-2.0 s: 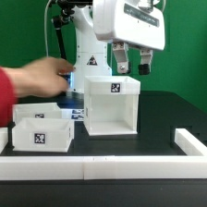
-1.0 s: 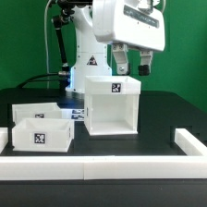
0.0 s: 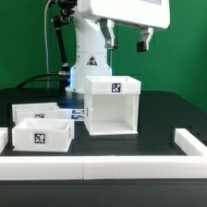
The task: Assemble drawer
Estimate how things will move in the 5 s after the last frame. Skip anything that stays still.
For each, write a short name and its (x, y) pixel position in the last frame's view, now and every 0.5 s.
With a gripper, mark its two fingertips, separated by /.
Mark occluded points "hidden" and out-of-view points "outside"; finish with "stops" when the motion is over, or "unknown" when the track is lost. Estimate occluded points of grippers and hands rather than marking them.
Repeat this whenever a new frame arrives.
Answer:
white drawer housing: (112, 105) (112, 105) (112, 105) (112, 105) (112, 105) (112, 106) (112, 106) (112, 106) (119, 114) (121, 115) (124, 120)
gripper: (112, 48)/(139, 51) (114, 59)/(141, 61) (112, 65)/(140, 66) (118, 79)/(145, 77) (120, 85)/(145, 84) (129, 85)/(136, 85) (132, 85)/(133, 85) (133, 86)/(134, 86) (141, 90)/(143, 90) (144, 92)/(146, 91) (152, 96)/(154, 96)

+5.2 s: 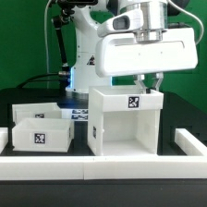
white drawer housing: (125, 122) (127, 123) (135, 125) (137, 124) (141, 122) (143, 121) (147, 120) (152, 121) (158, 123) (165, 123) (165, 124)
gripper: (149, 97)/(151, 97) (150, 97)/(152, 97) (162, 101)/(164, 100) (162, 99)/(164, 99) (170, 97)/(172, 96) (167, 94)/(170, 93) (165, 95)/(167, 94) (164, 95)/(166, 94) (175, 99)/(177, 99) (176, 101)/(178, 100) (170, 99)/(181, 92)

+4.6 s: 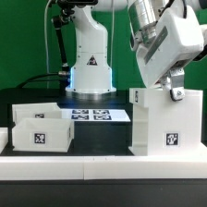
white drawer housing: (166, 124) (164, 124) (162, 124) stops
gripper: (177, 101)/(178, 100) (167, 97)/(183, 87) (155, 79)/(184, 65) (149, 79)/(185, 69) (137, 77)/(175, 71) (91, 80)/(127, 77) (73, 83)/(109, 80) (69, 90)/(104, 89) (57, 101)/(92, 100) (57, 112)/(90, 111) (52, 123)/(85, 122)

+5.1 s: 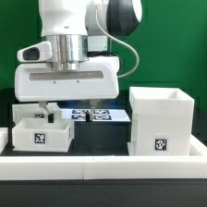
white drawer with knob: (43, 135) (43, 135) (43, 135) (41, 135) (40, 134) (42, 134) (48, 133) (63, 135) (72, 138) (79, 139) (89, 139)
gripper: (53, 123)/(85, 122) (51, 131)/(82, 130) (49, 137)/(80, 137) (58, 138)/(74, 138) (65, 138)/(67, 138) (66, 135)/(68, 134) (69, 133)/(71, 133) (76, 135)/(78, 134) (75, 135)/(76, 135) (76, 136)/(77, 135) (82, 135)/(83, 135)

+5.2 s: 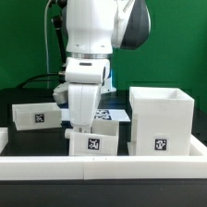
white drawer housing: (161, 125) (161, 125) (161, 125) (162, 125) (163, 125) (163, 125) (164, 125) (166, 125) (168, 125) stops
white drawer with knob: (94, 139) (98, 140) (101, 141) (109, 142) (113, 142) (113, 142) (117, 143) (120, 143) (127, 142) (129, 143) (130, 143)
gripper: (86, 135)/(87, 134) (90, 136)/(90, 135) (93, 137)/(93, 136) (102, 139)/(102, 138) (100, 139)/(100, 138) (100, 139)/(100, 138) (105, 139)/(105, 138) (105, 139)/(105, 138) (110, 139)/(110, 139) (115, 139)/(115, 139) (114, 140)/(113, 135)

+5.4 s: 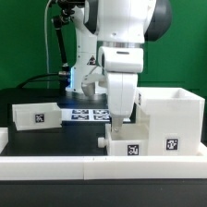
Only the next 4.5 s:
white drawer with knob: (130, 144) (130, 144) (130, 144) (130, 144) (130, 144) (130, 144) (142, 143) (148, 143) (157, 143) (161, 143)
gripper: (116, 130)/(113, 120) (101, 126)/(99, 114) (96, 134)/(92, 122) (82, 143)/(82, 129) (89, 149)/(88, 133) (97, 150)/(95, 135) (118, 150)/(113, 135) (123, 151)/(118, 135) (130, 150)/(124, 134) (135, 149)/(125, 134)

